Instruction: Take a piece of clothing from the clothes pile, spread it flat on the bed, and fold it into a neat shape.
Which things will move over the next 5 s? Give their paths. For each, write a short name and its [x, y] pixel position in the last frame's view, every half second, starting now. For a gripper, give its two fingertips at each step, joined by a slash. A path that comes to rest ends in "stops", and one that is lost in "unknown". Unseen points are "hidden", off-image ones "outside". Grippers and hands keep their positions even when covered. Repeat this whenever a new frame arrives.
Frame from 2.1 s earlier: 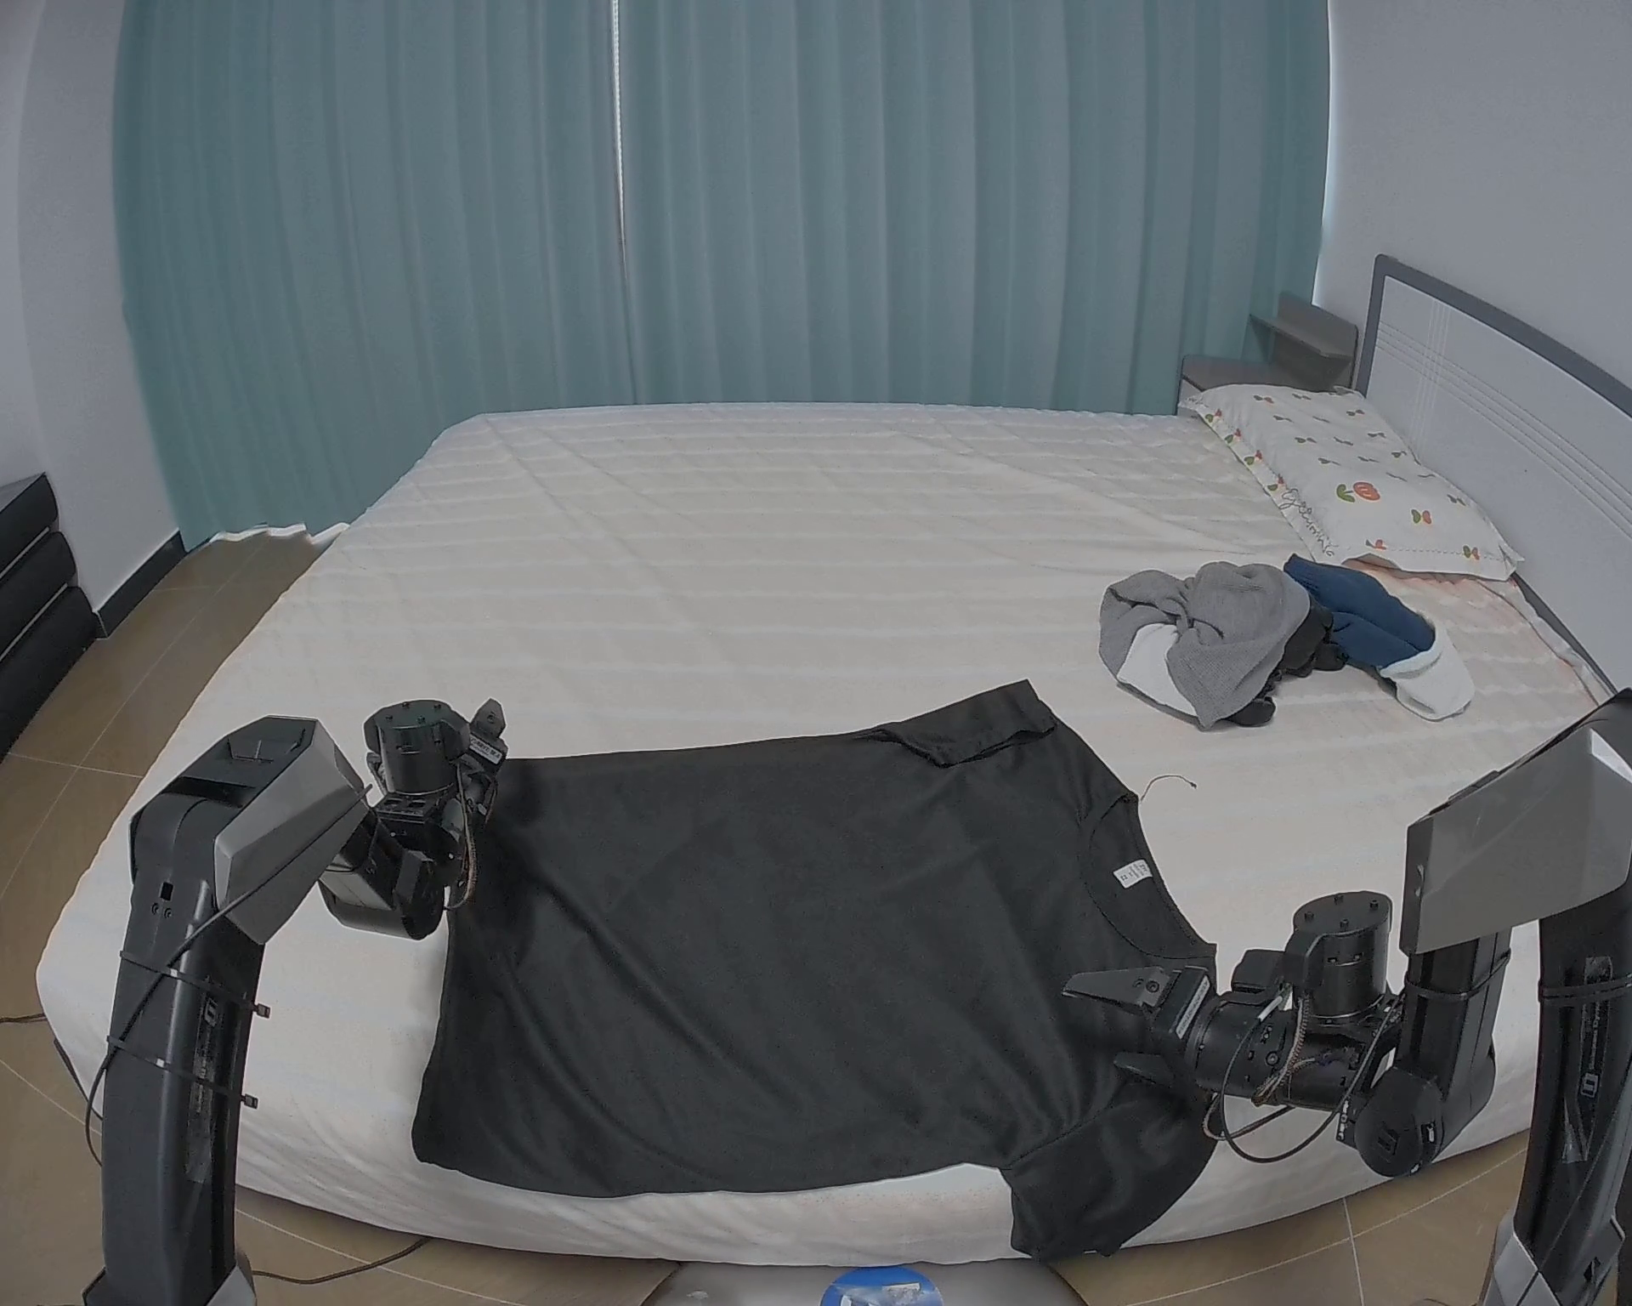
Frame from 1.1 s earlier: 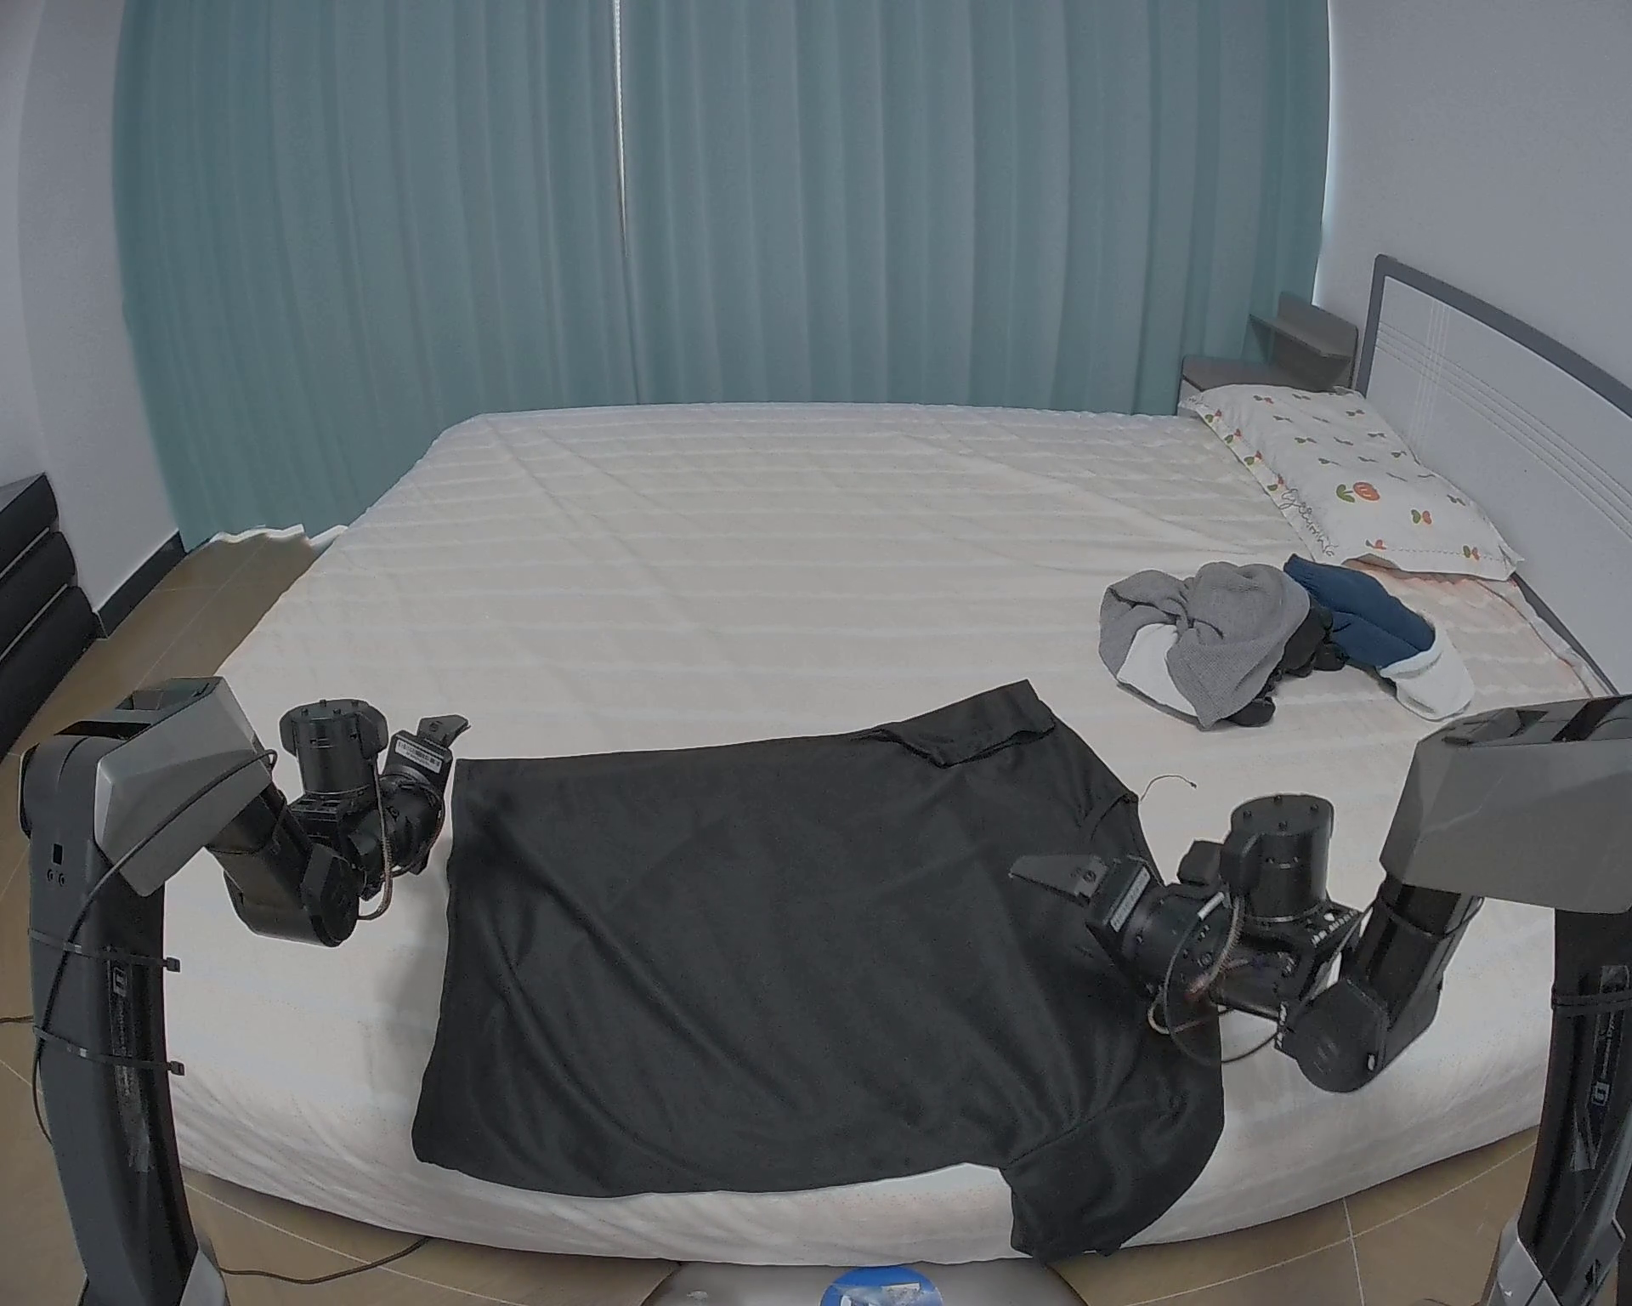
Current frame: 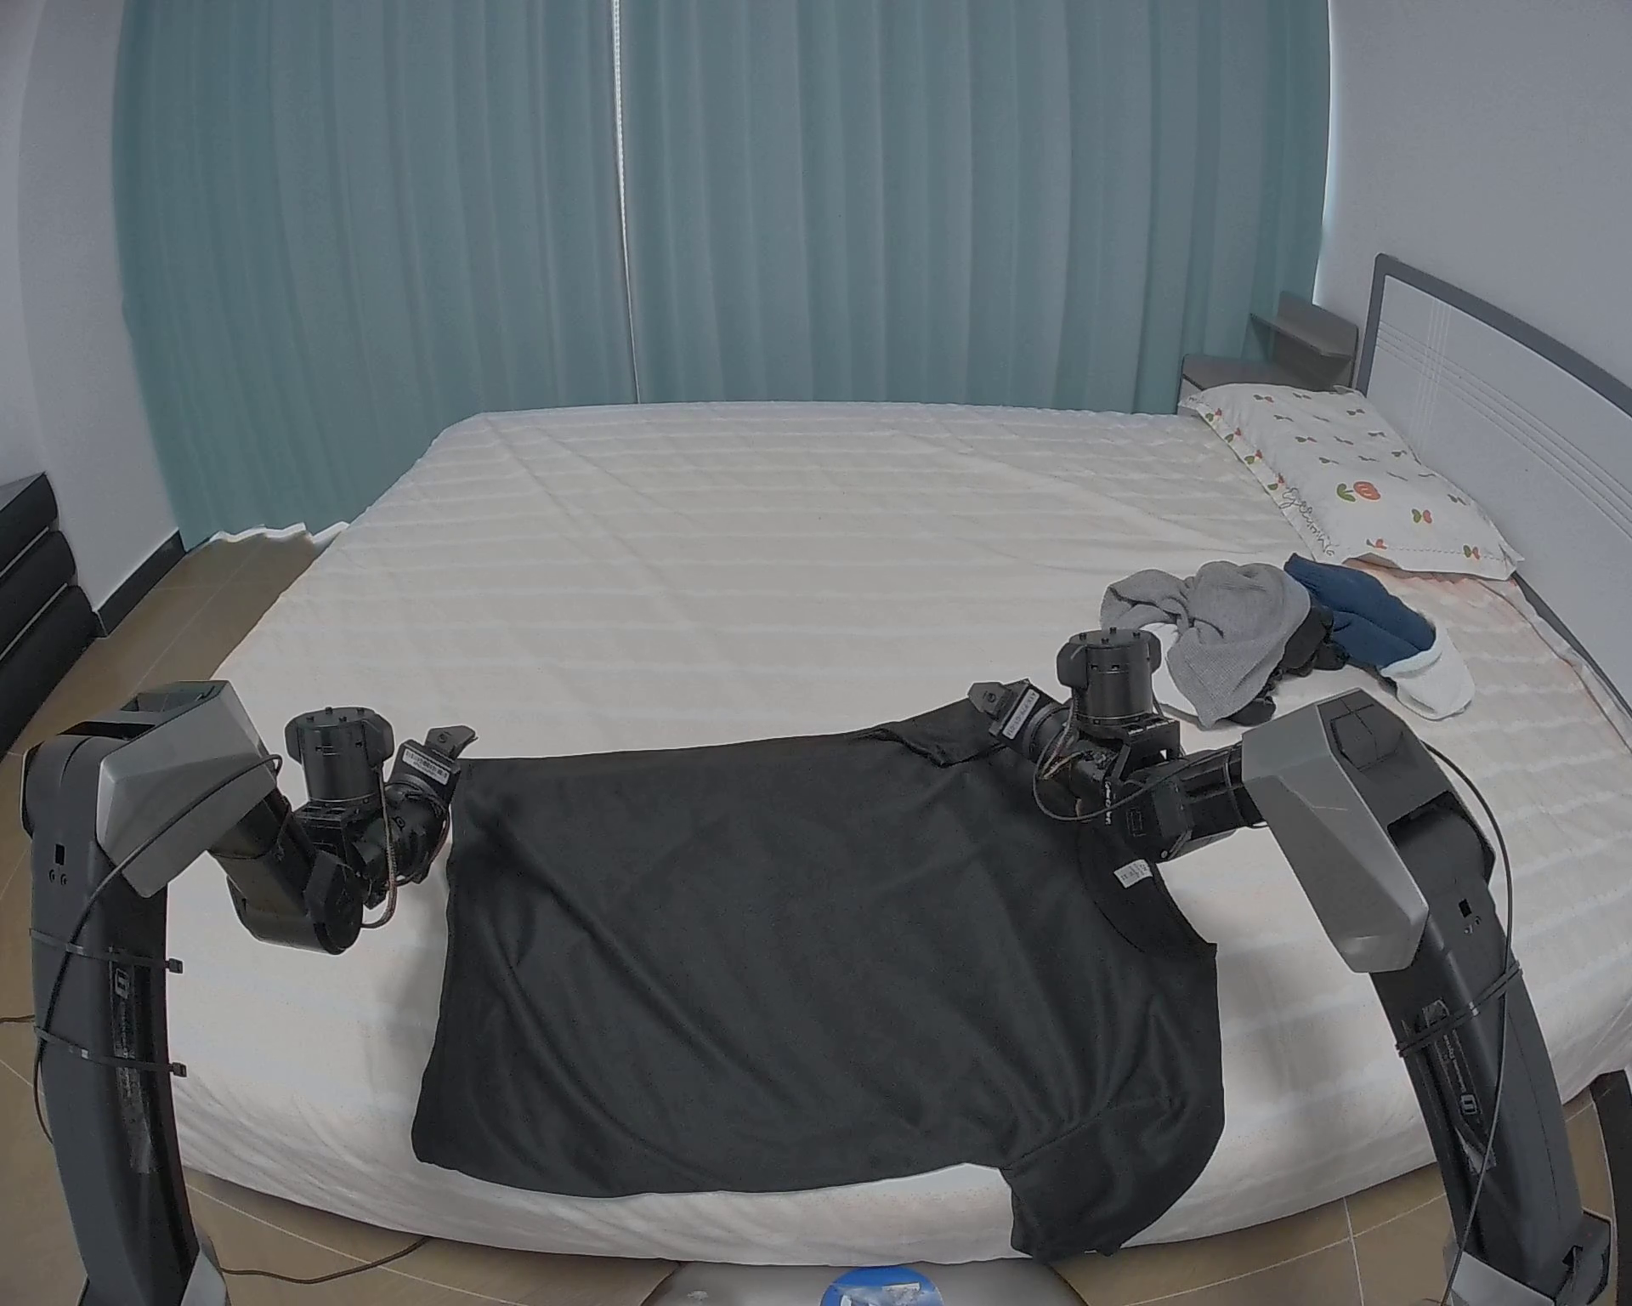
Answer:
robot's left gripper: [438, 828]/[469, 738] [439, 829]/[470, 739] [438, 829]/[470, 740] [437, 826]/[470, 737] [440, 827]/[477, 741] [458, 799]/[503, 720] [473, 812]/[527, 742] [490, 772]/[493, 768] [465, 728]/[467, 723] [459, 739]/[464, 731] [428, 798]/[475, 721]
robot's right gripper: [984, 680]/[1060, 731] [1059, 691]/[1131, 736] [1064, 719]/[1131, 761] [1126, 737]/[1130, 740] [1134, 724]/[1138, 726] [1137, 719]/[1140, 722] [1133, 719]/[1136, 721] [1132, 708]/[1136, 711] [1149, 673]/[1153, 676] [1144, 674]/[1147, 676] [1150, 734]/[1154, 736]

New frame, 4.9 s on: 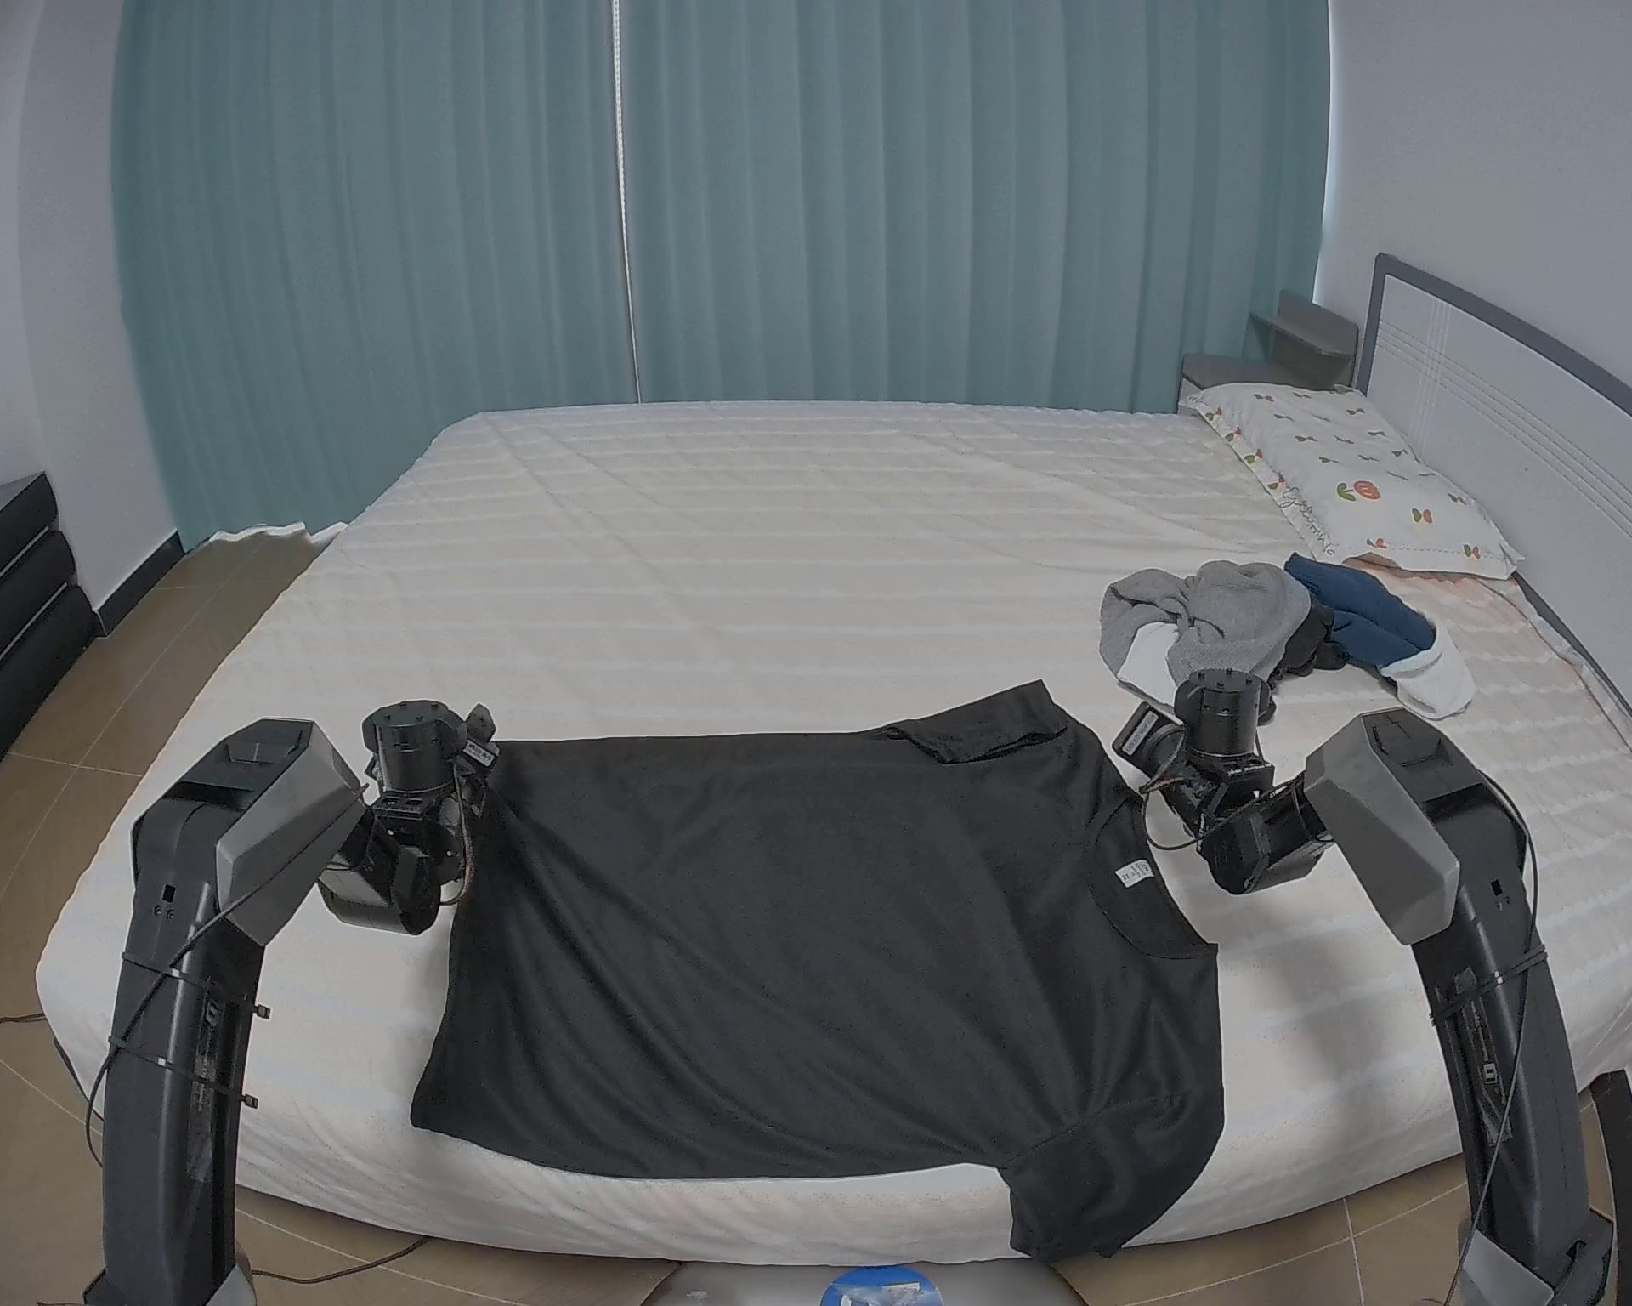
black T-shirt: [824, 954] [824, 954] [824, 954] [824, 927] [824, 907] [824, 893] stops
robot's left gripper: [432, 791]/[478, 715] [417, 807]/[466, 726] [419, 904]/[471, 818] [420, 1013]/[470, 925] [415, 1043]/[477, 968] [429, 1041]/[500, 974] [440, 1033]/[511, 972] [464, 1026]/[469, 1021] [450, 1015]/[455, 1010] stops
robot's right gripper: [1147, 715]/[1151, 718] [1167, 809]/[1171, 812] [1183, 888]/[1219, 936] [1197, 946]/[1234, 1020] [1194, 954]/[1233, 1025] [1187, 958]/[1228, 1028] [1184, 956]/[1226, 1025] [1182, 967]/[1226, 1033] [1194, 979]/[1250, 1031] [1163, 951]/[1222, 1000] [1161, 940]/[1179, 952]

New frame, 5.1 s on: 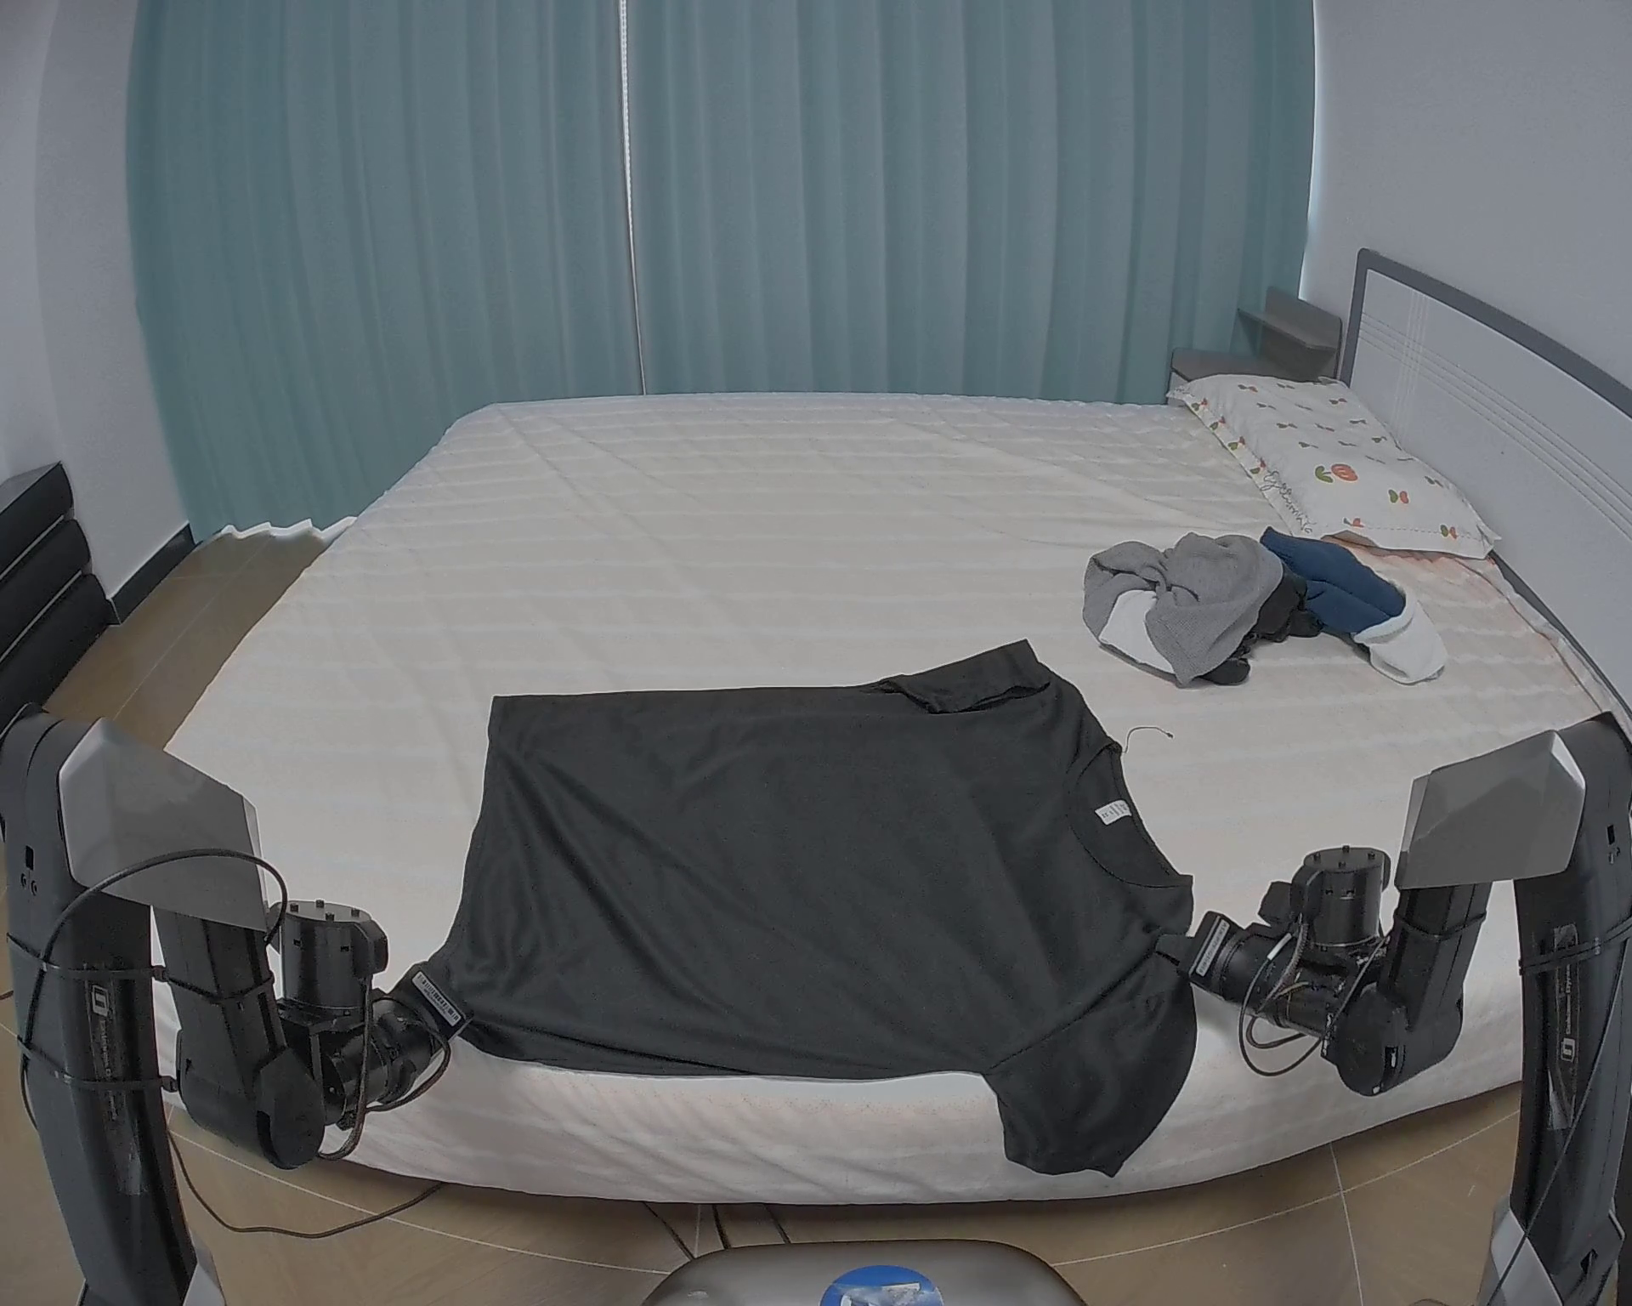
robot's left gripper: [451, 1011]/[455, 1006] [452, 1012]/[456, 1007] [452, 1012]/[457, 1007] [452, 1012]/[456, 1008] [452, 1012]/[456, 1008] [452, 1012]/[456, 1008] [452, 1005]/[456, 1000] [437, 1034]/[462, 1015] [397, 1024]/[469, 990] [437, 1042]/[506, 1013] [440, 1032]/[507, 1012]
robot's right gripper: [1165, 931]/[1169, 934] [1146, 852]/[1150, 855] [1127, 846]/[1195, 878] [1136, 933]/[1203, 950] [1118, 980]/[1186, 990] [1119, 996]/[1168, 1002] [1177, 1036]/[1180, 1036] [1185, 1037]/[1189, 1037] [1181, 1053]/[1184, 1054] stops

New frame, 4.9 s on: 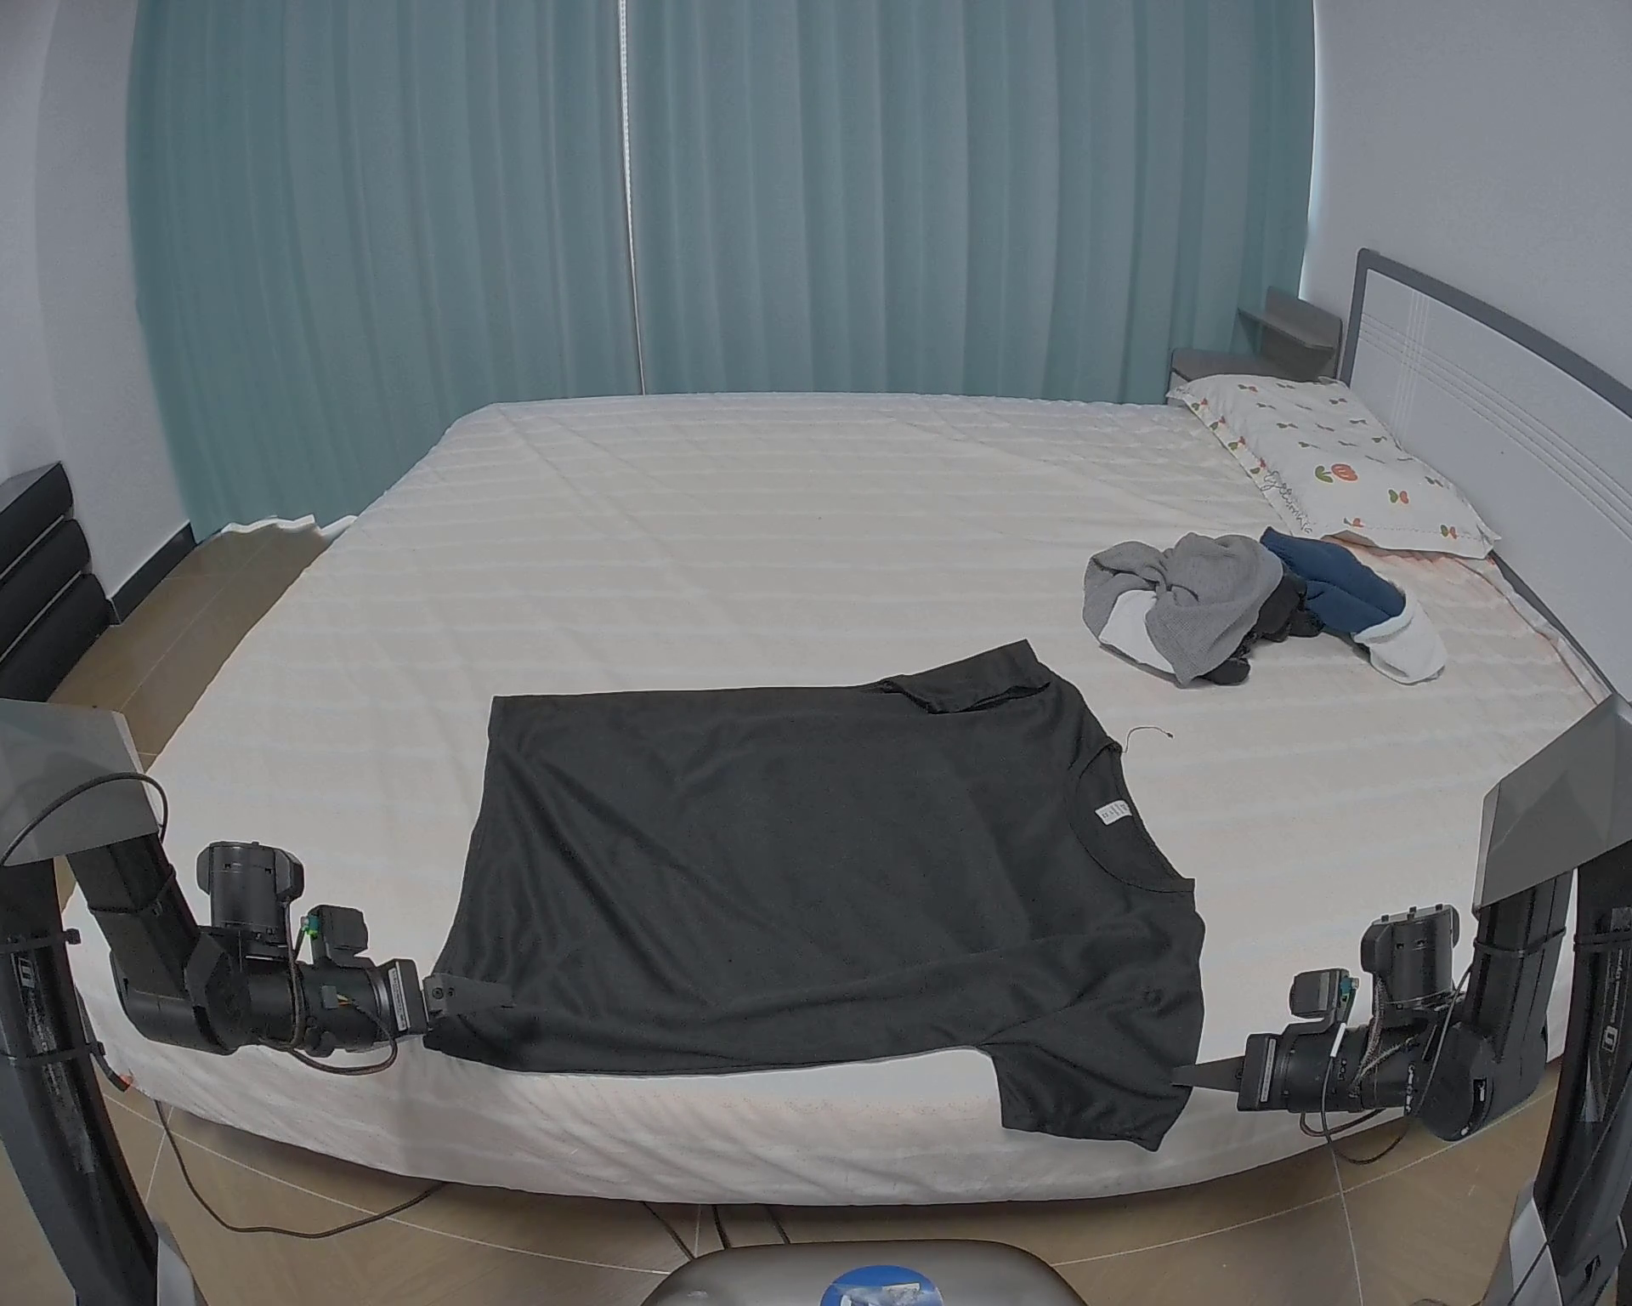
black T-shirt: [821, 883] [821, 883] [820, 890] [819, 898] [819, 915] [819, 949] [819, 974] [821, 941] [819, 921] [816, 900] [813, 893]
robot's left gripper: [443, 1018]/[509, 997] [434, 1013]/[499, 996] [426, 1050]/[429, 1049] [401, 1051]/[405, 1051] [387, 1080]/[392, 1080] [377, 1120]/[381, 1122] [362, 1157]/[367, 1158] [353, 1069]/[357, 1069] [370, 912]/[373, 908] [379, 875]/[383, 871] [386, 866]/[389, 861]
robot's right gripper: [1177, 1063]/[1180, 1063] [1177, 1063]/[1180, 1063] [1182, 1066]/[1186, 1066] [1203, 1082]/[1206, 1082] [1204, 1133]/[1208, 1133] [1239, 1158]/[1243, 1158] [1258, 1156]/[1261, 1155] [1270, 1080]/[1274, 1080] [1282, 996]/[1284, 996] [1276, 971]/[1279, 972] [1233, 924]/[1235, 924]

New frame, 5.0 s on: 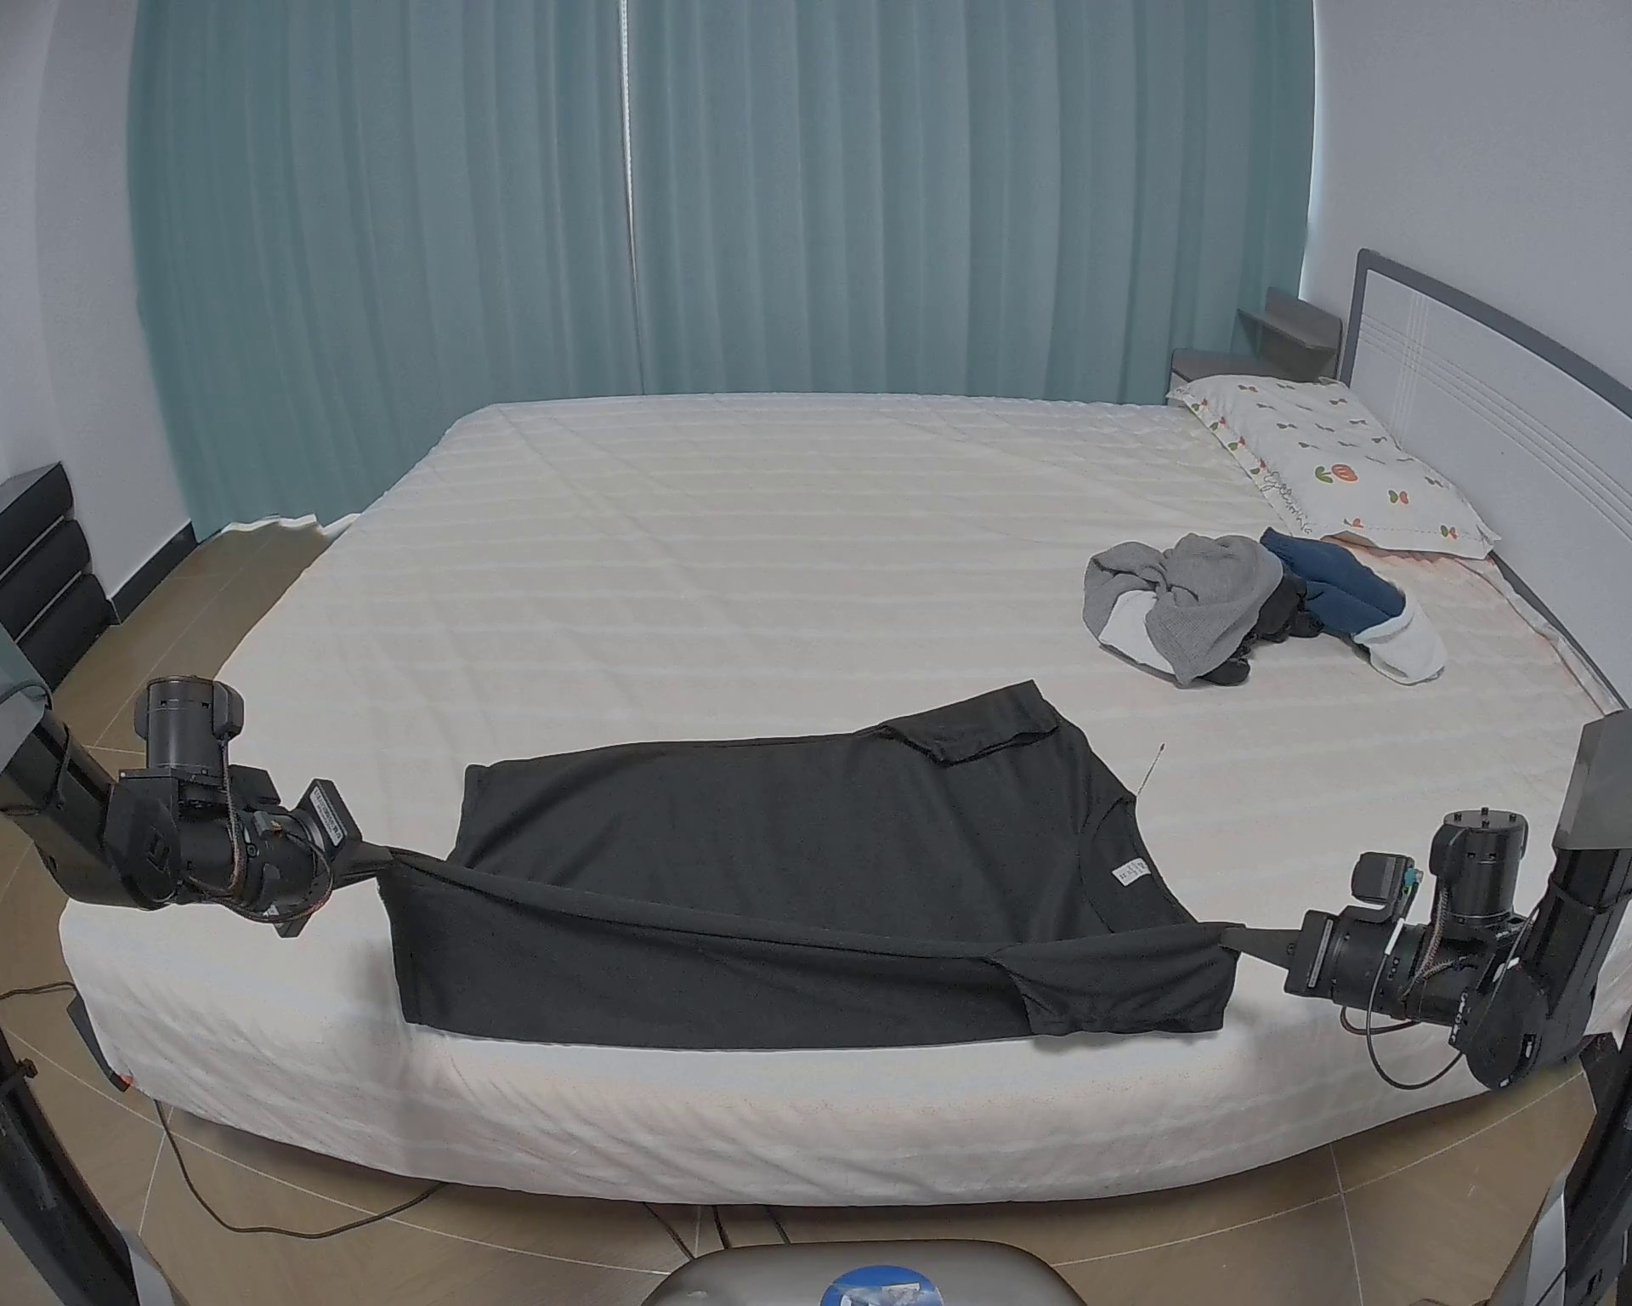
black T-shirt: [813, 893] [813, 890] [811, 888] [811, 888] [813, 888] [813, 888] [813, 926] [813, 940] [813, 949] [816, 968] [816, 972]
robot's left gripper: [386, 866]/[389, 861] [408, 867]/[411, 863] [416, 866]/[419, 862] [433, 881]/[437, 877] [410, 922]/[465, 841] [395, 916]/[439, 824] [399, 917]/[441, 824] [400, 917]/[442, 824] [399, 913]/[441, 819] [397, 874]/[439, 781] [420, 802]/[471, 725]
robot's right gripper: [1233, 924]/[1235, 924] [1208, 883]/[1211, 884] [1183, 859]/[1187, 860] [1164, 862]/[1168, 863] [1138, 819]/[1191, 862] [1171, 807]/[1197, 880] [1166, 844]/[1193, 918] stops

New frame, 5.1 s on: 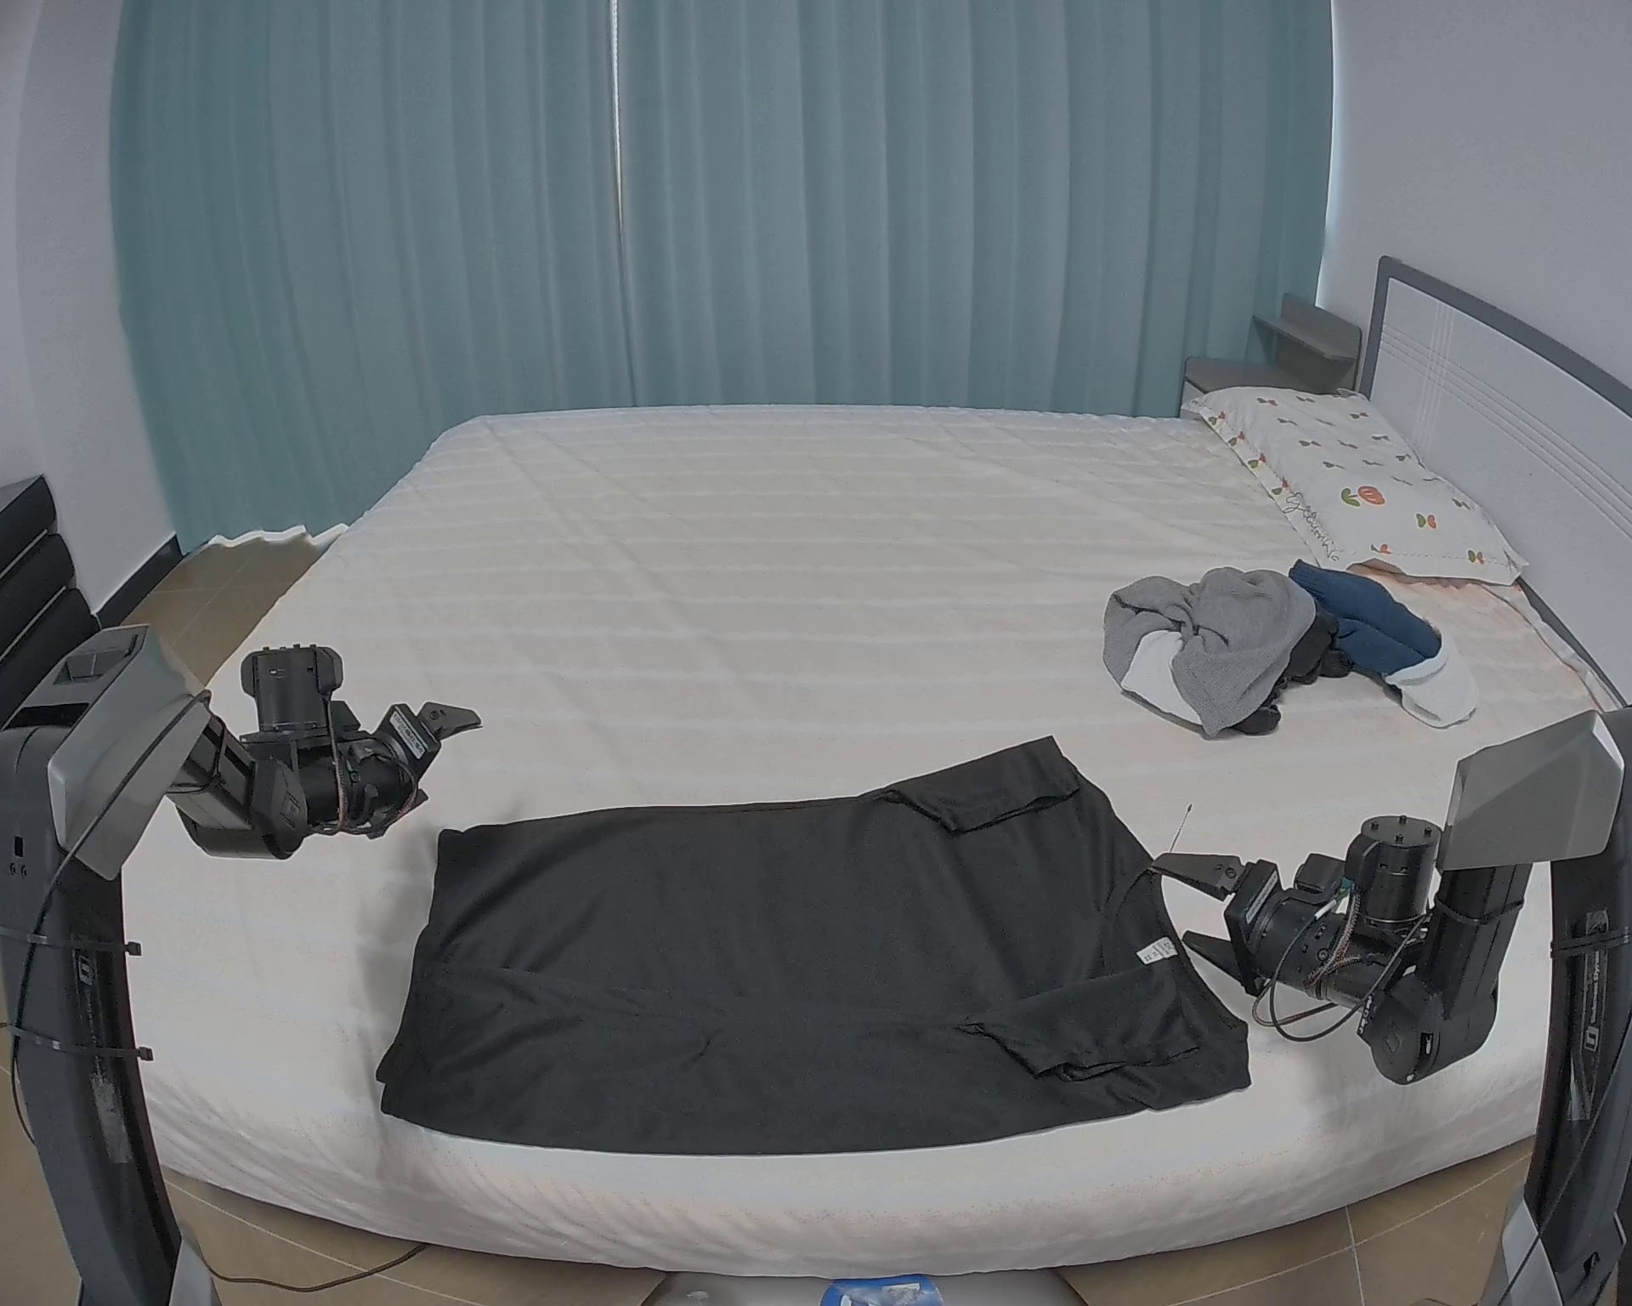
robot's left gripper: [424, 795]/[475, 724] [437, 840]/[495, 786] [460, 822]/[473, 809] [452, 806]/[455, 803] [452, 814]/[455, 811] [453, 825]/[456, 822] stops
robot's right gripper: [1162, 853]/[1189, 925] [1161, 855]/[1189, 926] [1159, 854]/[1188, 925] [1123, 819]/[1163, 893] [999, 727]/[1073, 789] [951, 766]/[1033, 818] [956, 733]/[1028, 788] [973, 608]/[1037, 663] [1027, 680]/[1095, 729] [1042, 697]/[1110, 745] [1036, 724]/[1106, 770]

